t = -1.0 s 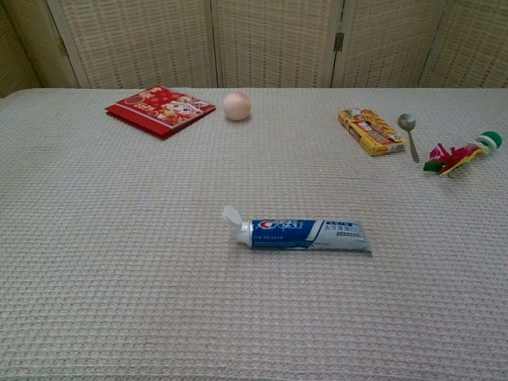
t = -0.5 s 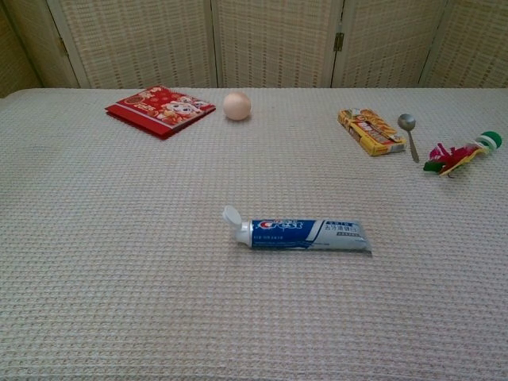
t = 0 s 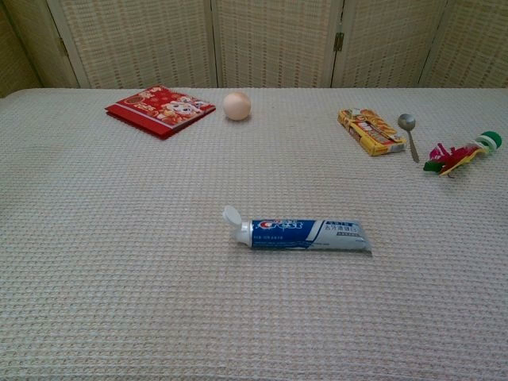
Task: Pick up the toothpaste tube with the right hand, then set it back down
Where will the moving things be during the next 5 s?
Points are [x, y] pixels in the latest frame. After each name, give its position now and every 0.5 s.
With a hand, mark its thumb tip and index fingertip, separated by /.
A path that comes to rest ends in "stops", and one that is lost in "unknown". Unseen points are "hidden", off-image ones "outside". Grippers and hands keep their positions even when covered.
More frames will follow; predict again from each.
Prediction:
blue and white toothpaste tube: [300, 235] [300, 235] [300, 235] [298, 233] [296, 235] [290, 220] [294, 167] [297, 139] [285, 139] [286, 140] [291, 139]
left robot hand: outside outside outside outside outside outside [54, 176]/[107, 104] [150, 172]/[211, 122] [188, 168]/[247, 127] [193, 167]/[248, 129] [183, 164]/[235, 129]
right robot hand: outside [402, 222]/[344, 133] [325, 248]/[279, 197] [306, 245]/[277, 217] [295, 245]/[270, 221] [286, 229]/[265, 207] [290, 175]/[265, 155] [294, 147]/[268, 129] [282, 148]/[257, 129] [283, 149]/[259, 130] [287, 148]/[264, 129]

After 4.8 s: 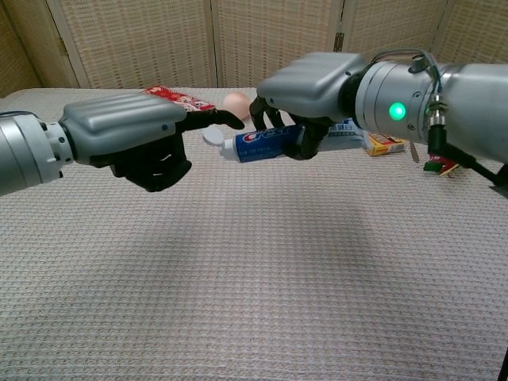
blue and white toothpaste tube: [288, 141] [296, 137] [289, 138] [273, 157] [225, 169] [175, 166] [166, 157] [165, 157] [165, 154] [269, 194] [294, 223]
left robot hand: [190, 164]/[242, 127] [173, 165]/[223, 131] [164, 159]/[206, 142] [146, 116]/[173, 79] [102, 45]/[167, 17] [93, 0]/[187, 0] [133, 0]/[196, 0] [154, 0]/[204, 0] [168, 0]/[210, 10] [143, 30]/[177, 34] [125, 60]/[148, 52]
right robot hand: [285, 150]/[261, 131] [291, 145]/[268, 126] [284, 146]/[262, 123] [271, 164]/[252, 136] [225, 176]/[211, 143] [175, 173]/[167, 137] [166, 164]/[159, 128] [161, 159]/[158, 123] [159, 153]/[158, 118] [260, 198]/[244, 169] [304, 189]/[265, 157]

